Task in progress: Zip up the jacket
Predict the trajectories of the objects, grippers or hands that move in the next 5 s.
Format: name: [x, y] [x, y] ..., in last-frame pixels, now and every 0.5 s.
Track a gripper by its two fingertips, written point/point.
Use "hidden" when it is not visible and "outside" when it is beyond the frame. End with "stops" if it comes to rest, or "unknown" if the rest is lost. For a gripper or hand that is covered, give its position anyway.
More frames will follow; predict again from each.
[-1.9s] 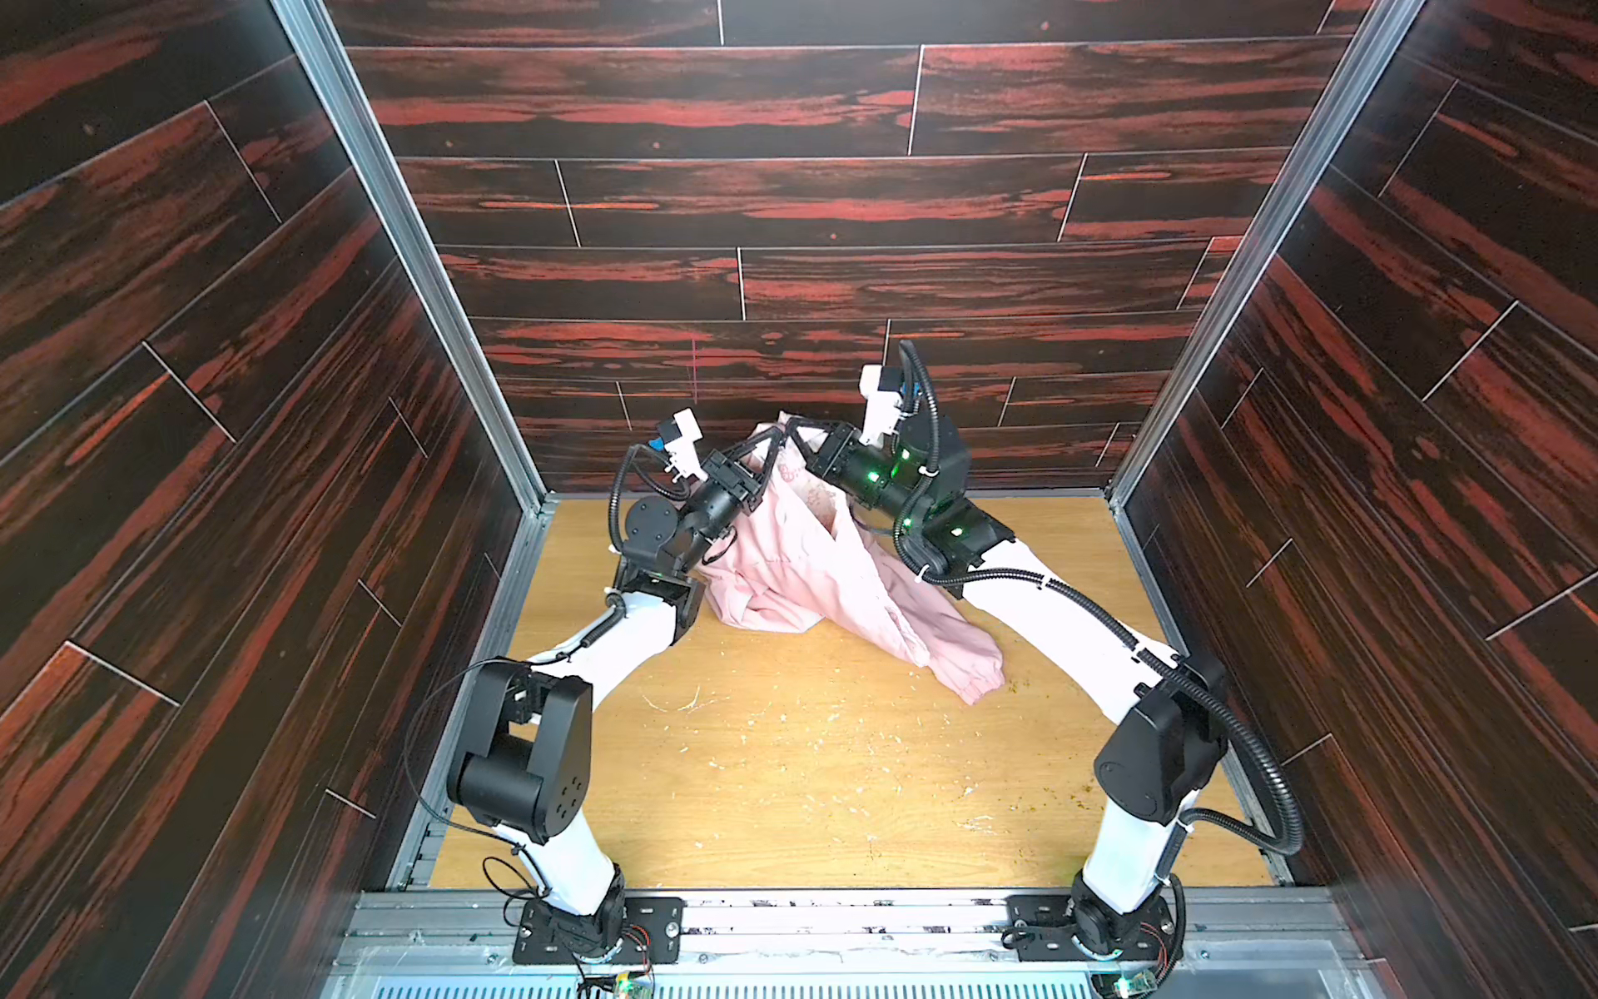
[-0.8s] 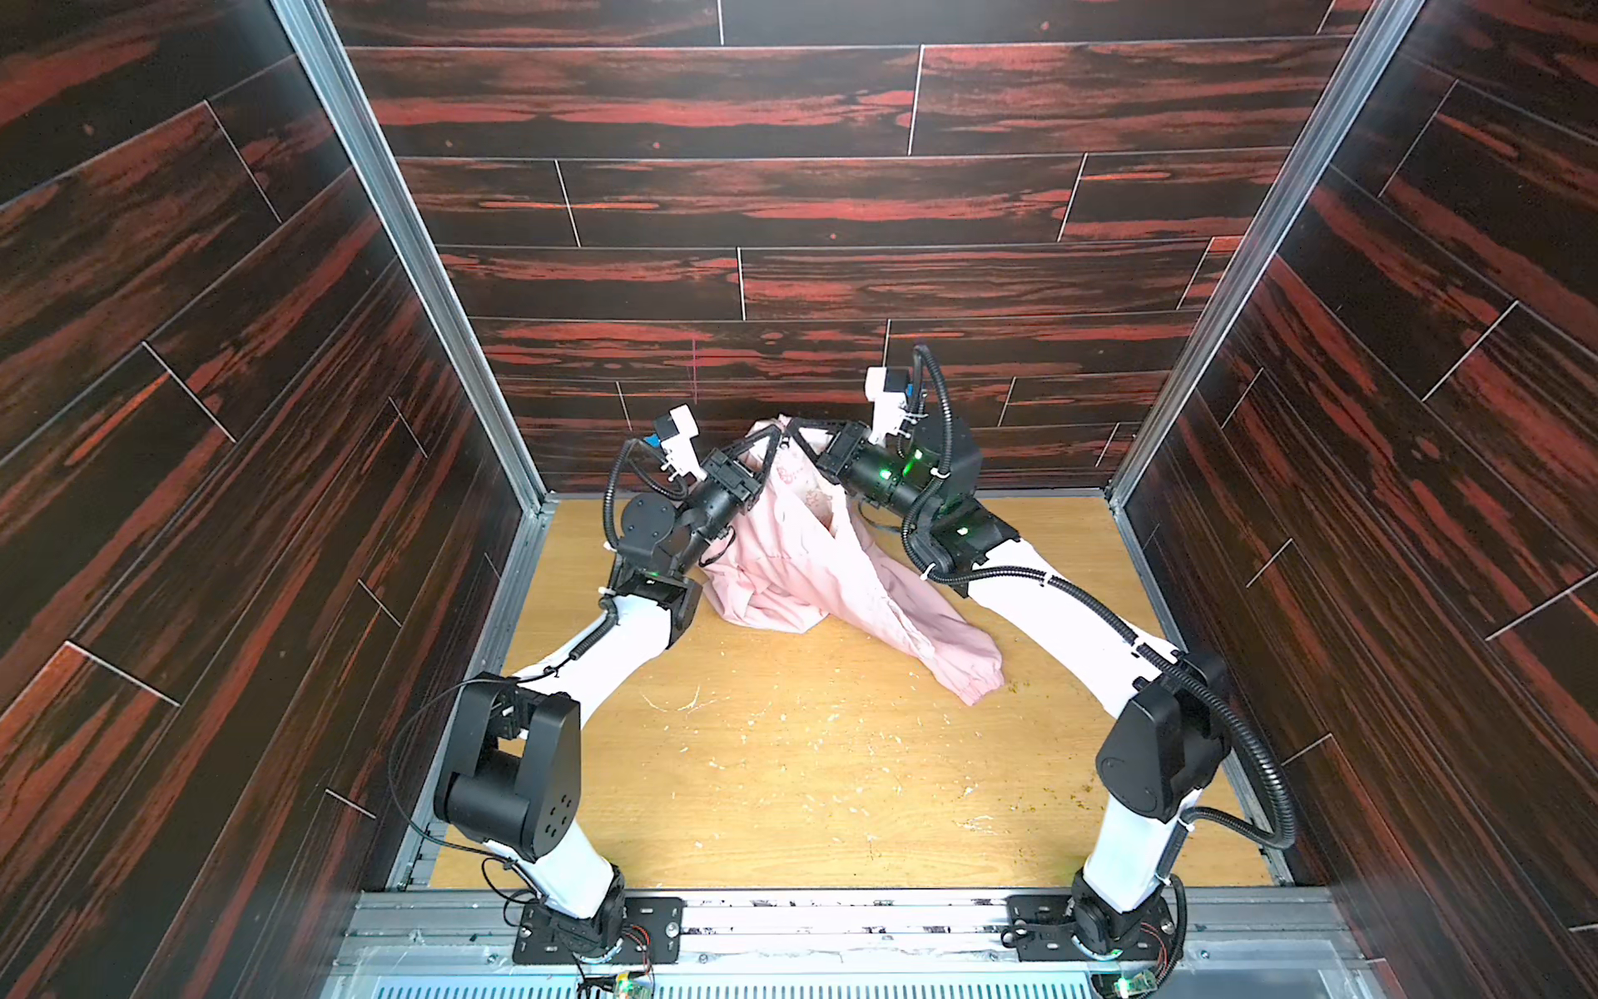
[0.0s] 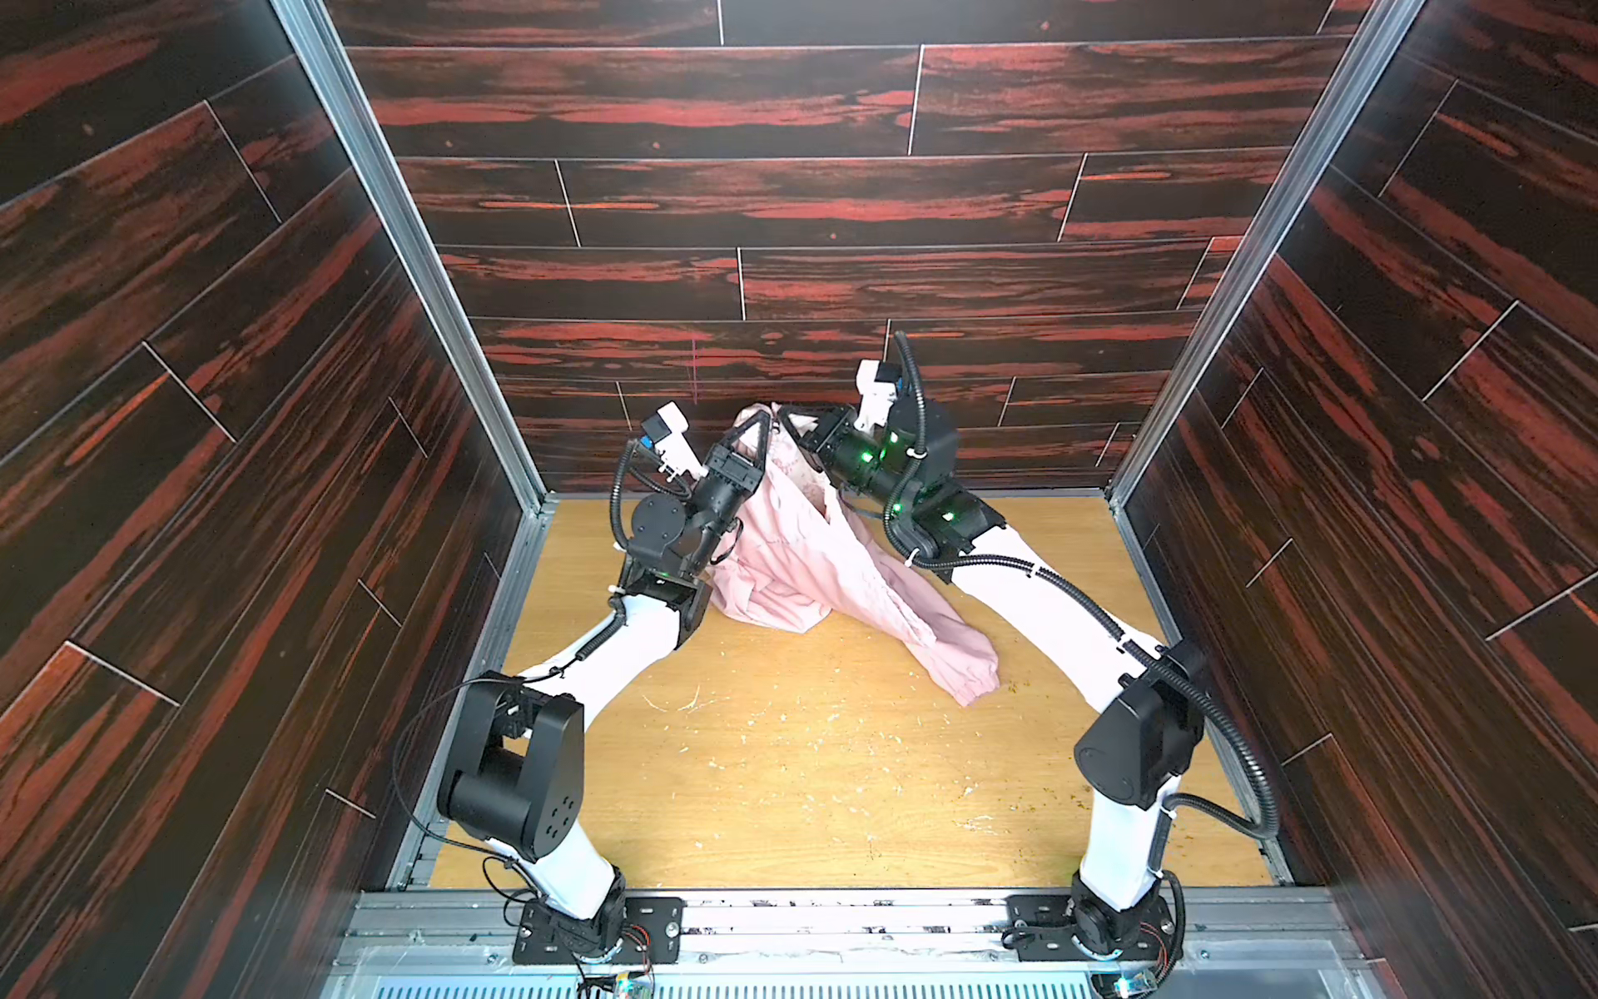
pink jacket: [829, 562] [829, 562] [825, 566] [822, 569] [819, 561] [817, 563] [815, 580] [816, 597] stops
robot's left gripper: [762, 413]/[762, 413] [763, 409]/[764, 409] [756, 408]/[757, 407] [757, 415]/[758, 414] [762, 389]/[763, 388] [757, 394]/[758, 393] [757, 414]/[762, 408] [740, 521]/[756, 496] [749, 557]/[761, 529] [751, 553]/[758, 532] [760, 547]/[761, 544]
robot's right gripper: [779, 413]/[780, 413] [778, 412]/[779, 412] [767, 399]/[767, 400] [768, 414]/[768, 414] [774, 391]/[774, 392] [764, 390]/[764, 391] [762, 415]/[762, 415] [757, 498]/[757, 499] [765, 524]/[765, 525] stops

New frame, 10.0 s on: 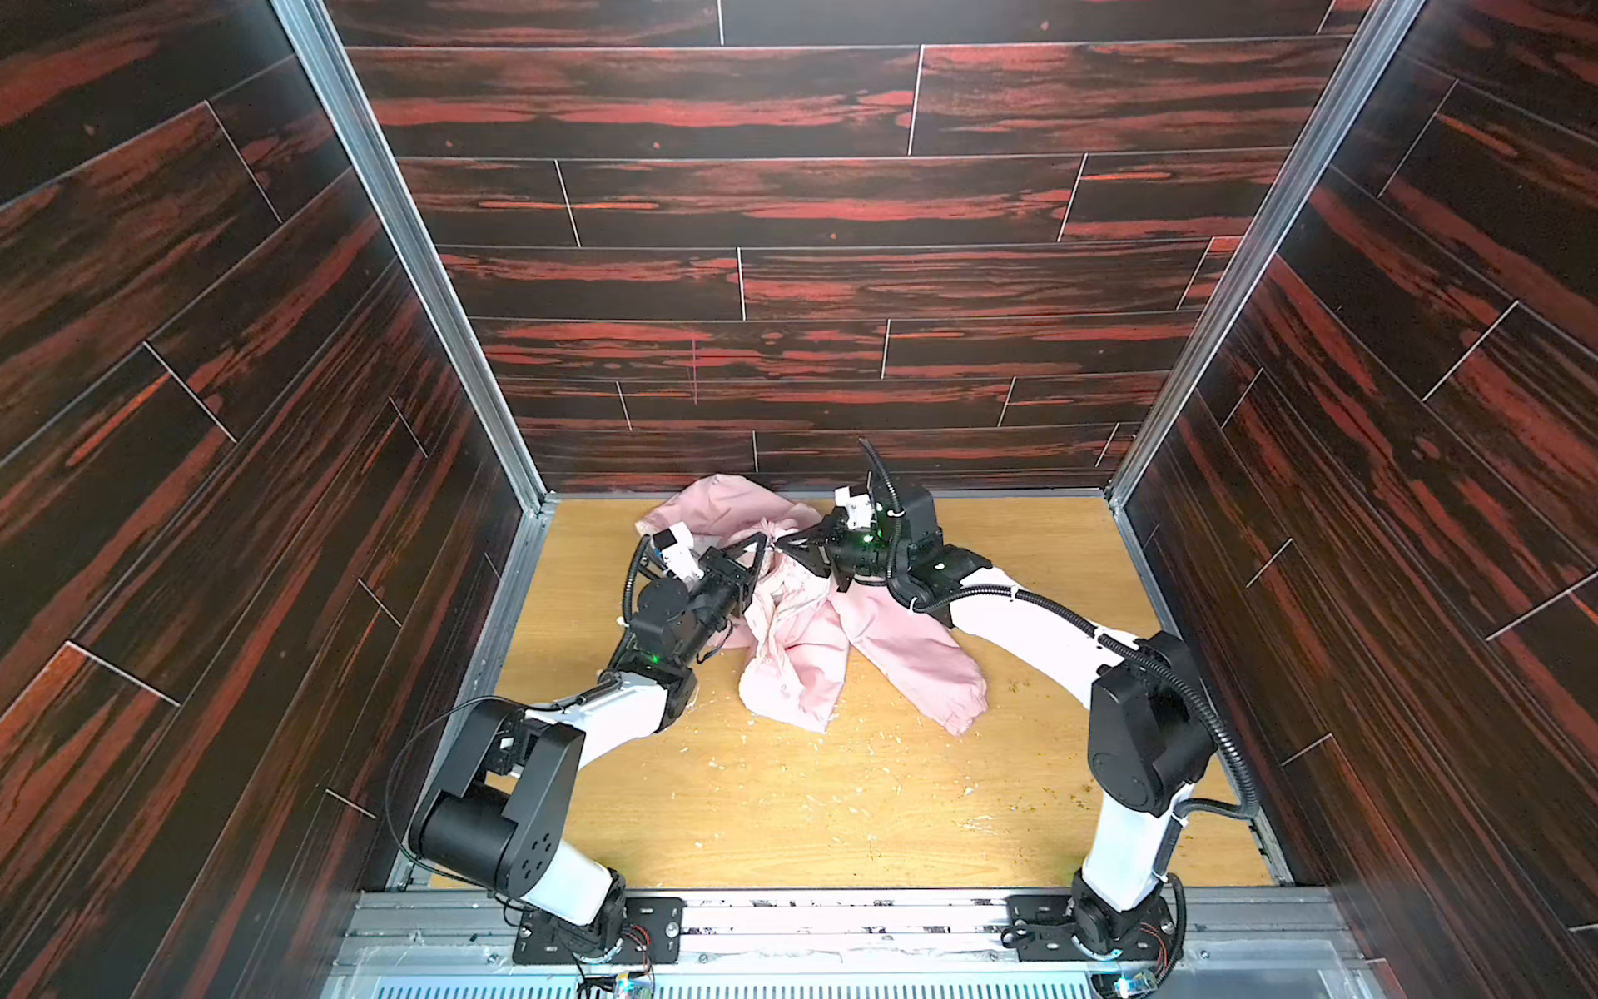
robot's left gripper: [765, 538]/[765, 536] [764, 535]/[764, 534] [764, 534]/[764, 533] [767, 527]/[767, 525] [769, 524]/[769, 523] [771, 520]/[771, 519] [764, 499]/[764, 498] [765, 505]/[765, 504] [763, 515]/[763, 513] [761, 526]/[761, 525] [762, 549]/[763, 548]
robot's right gripper: [777, 544]/[777, 545] [775, 538]/[775, 539] [773, 529]/[773, 530] [773, 529]/[773, 530] [774, 529]/[774, 530] [776, 529]/[776, 529] [767, 511]/[767, 511] [767, 517]/[767, 518] [756, 583]/[767, 598] [854, 520]/[864, 535] [803, 529]/[820, 531]

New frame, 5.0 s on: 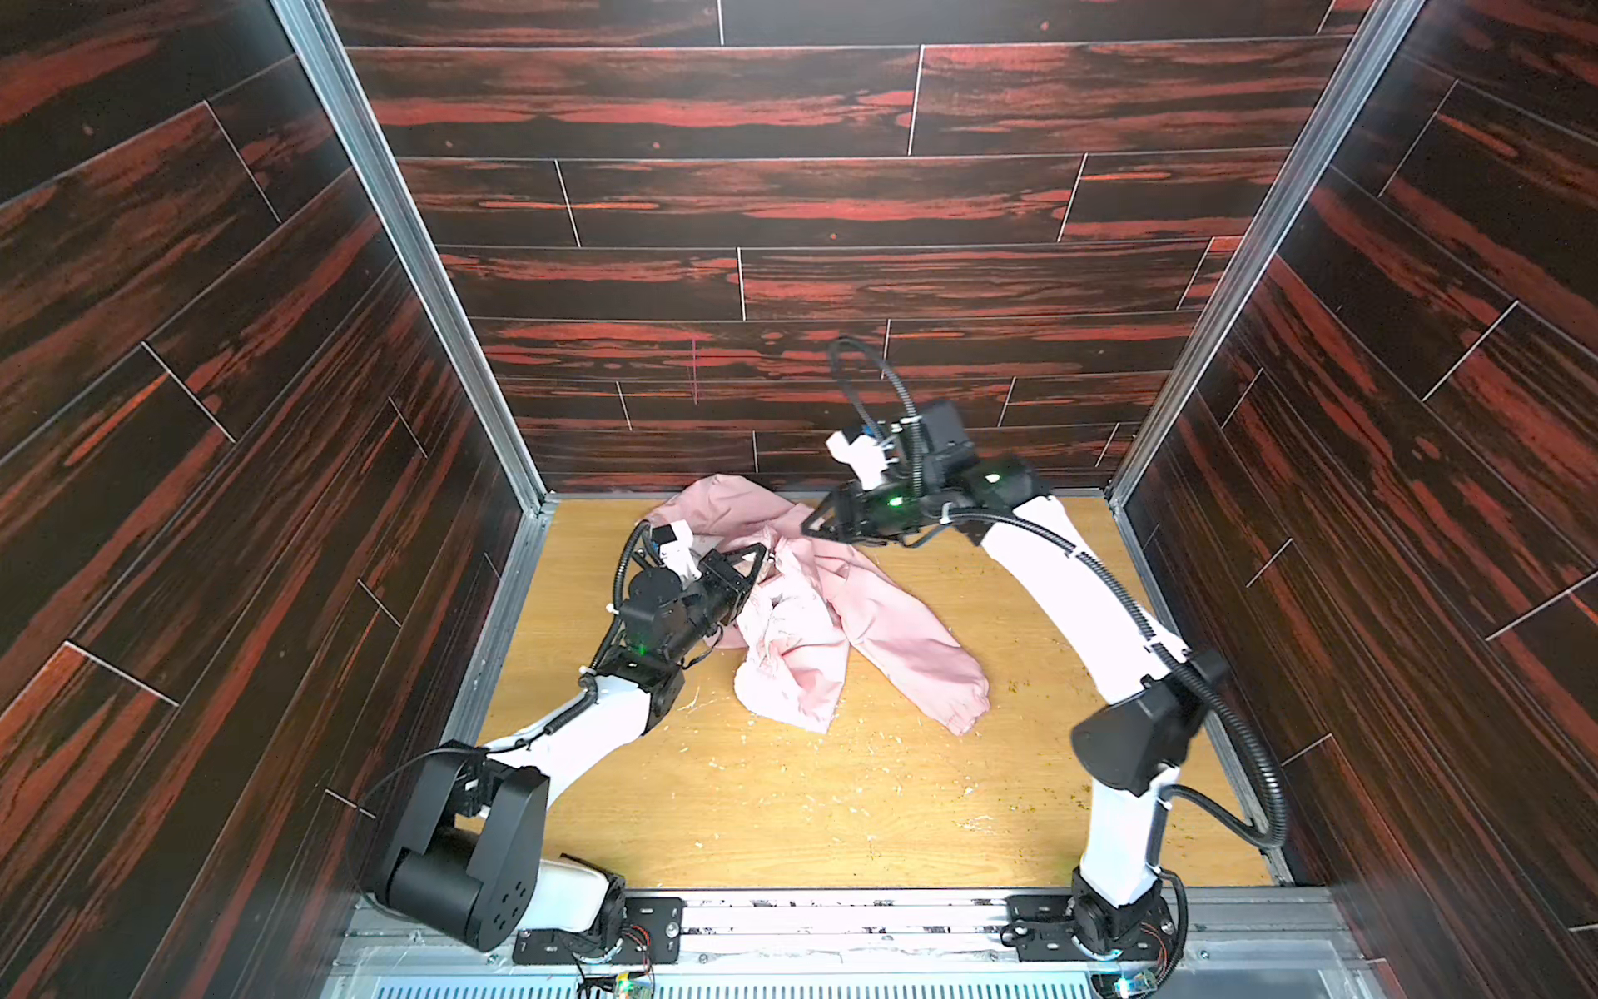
robot's left gripper: [762, 549]/[763, 547] [763, 571]/[763, 569] [766, 574]/[767, 572] [770, 577]/[771, 574] [771, 578]/[771, 576] [770, 578]/[771, 575] [751, 608]/[761, 584] [734, 618]/[761, 605] [751, 609]/[777, 603] [771, 602]/[772, 601] [766, 613]/[767, 612]
robot's right gripper: [803, 529]/[820, 531] [779, 555]/[800, 545] [758, 591]/[778, 577] [764, 590]/[781, 577] stops

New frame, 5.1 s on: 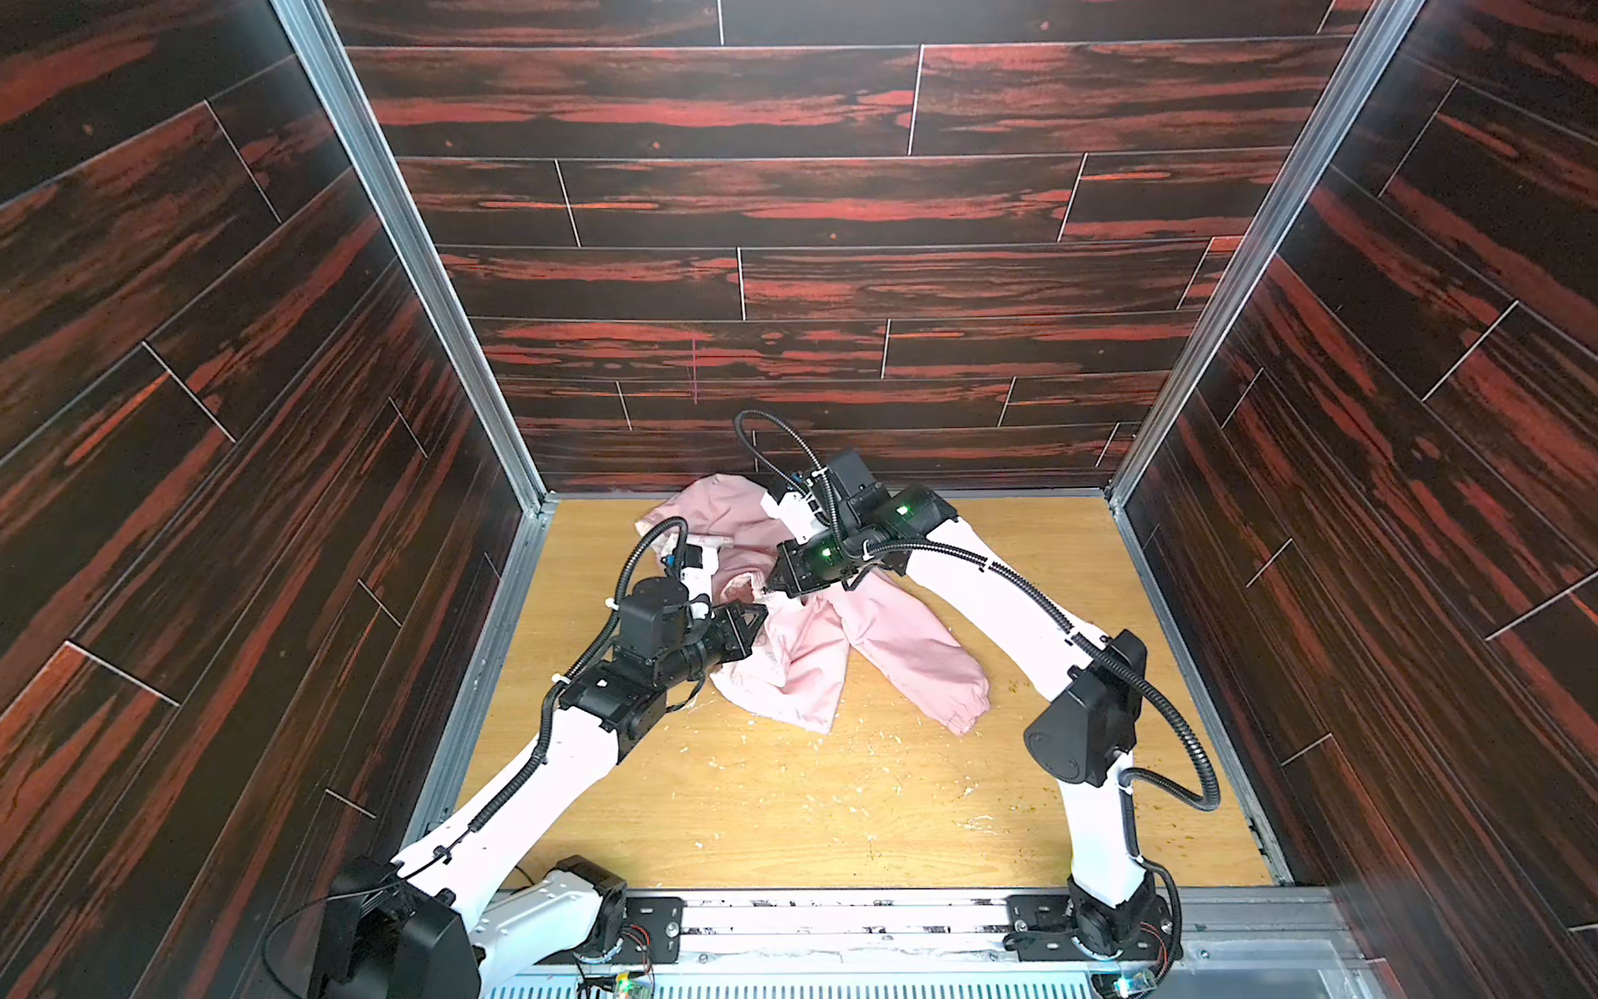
robot's left gripper: [765, 612]/[767, 611] [765, 612]/[766, 612] [757, 622]/[759, 622] [743, 626]/[765, 618] [749, 619]/[773, 610] [756, 597]/[764, 593] [754, 598]/[755, 598] [736, 603]/[756, 590] [758, 596]/[771, 586] [721, 606]/[723, 605] [683, 636]/[685, 635]
robot's right gripper: [772, 582]/[773, 582] [769, 584]/[770, 584] [774, 590]/[774, 590] [779, 574]/[779, 574] [773, 572]/[774, 572] [770, 575]/[771, 574] [780, 579]/[780, 579] [784, 577]/[785, 577] [777, 573]/[778, 572] [832, 570]/[855, 571] [898, 634]/[918, 642]

